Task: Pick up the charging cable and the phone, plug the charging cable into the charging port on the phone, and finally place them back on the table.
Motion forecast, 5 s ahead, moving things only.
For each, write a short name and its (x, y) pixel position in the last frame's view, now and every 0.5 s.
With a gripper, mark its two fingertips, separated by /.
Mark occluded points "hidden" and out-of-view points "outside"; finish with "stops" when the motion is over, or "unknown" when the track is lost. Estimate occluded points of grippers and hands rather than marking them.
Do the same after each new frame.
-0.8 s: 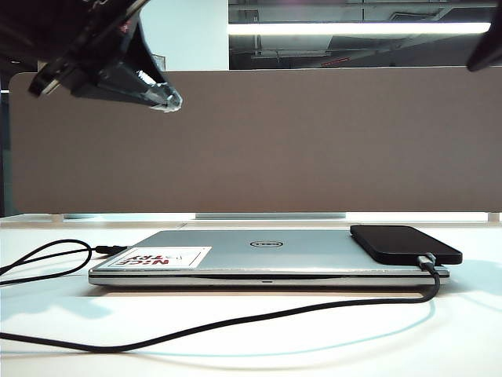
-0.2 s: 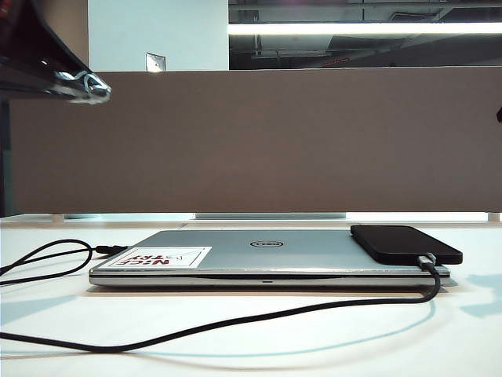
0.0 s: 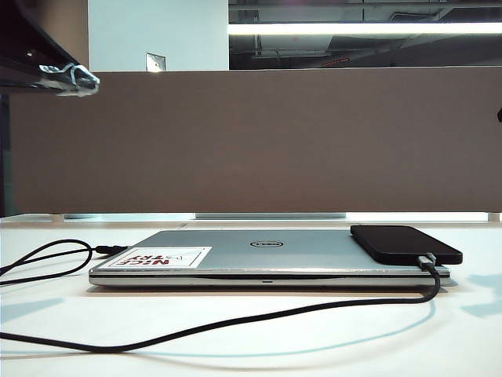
robot's left gripper: (90, 81)/(93, 79) (63, 84)/(66, 81) outside outside outside stops
robot's right gripper: outside (500, 115)/(500, 115) (500, 115)/(500, 115) (500, 115)/(500, 115) (500, 115)/outside (500, 115)/outside (500, 115)/outside outside outside outside outside

